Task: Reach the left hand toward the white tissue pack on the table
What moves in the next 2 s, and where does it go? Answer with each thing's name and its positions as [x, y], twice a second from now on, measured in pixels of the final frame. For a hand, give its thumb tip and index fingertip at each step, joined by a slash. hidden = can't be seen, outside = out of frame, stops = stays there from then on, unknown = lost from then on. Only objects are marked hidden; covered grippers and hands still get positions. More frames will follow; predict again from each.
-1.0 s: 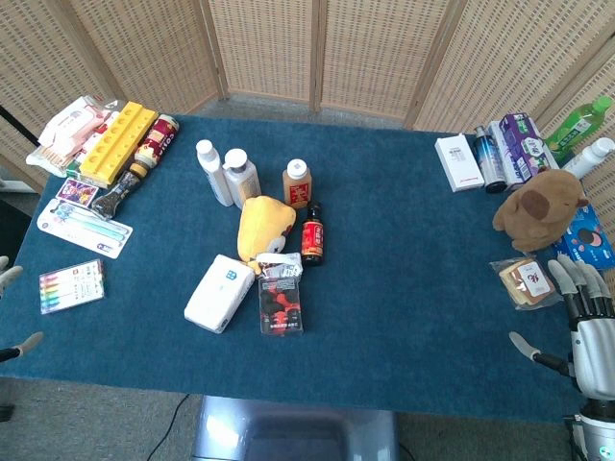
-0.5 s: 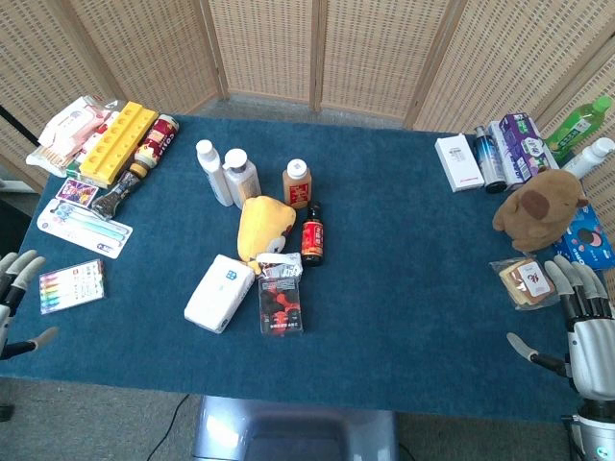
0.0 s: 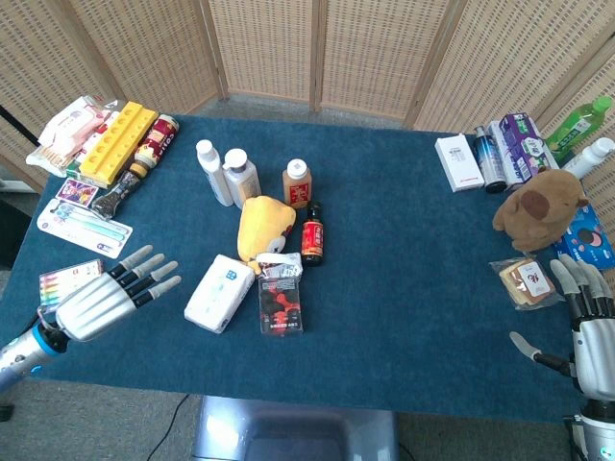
white tissue pack: [220, 294] [220, 294] [222, 294] [214, 279] [200, 254]
left hand: [147, 299]/[180, 279] [192, 307]/[227, 281] [210, 315]/[243, 296] [208, 304]/[240, 286] [192, 280]/[223, 258]
right hand: [511, 333]/[553, 261] [517, 332]/[562, 259] [522, 331]/[570, 257] [521, 332]/[570, 258] [517, 335]/[564, 261]

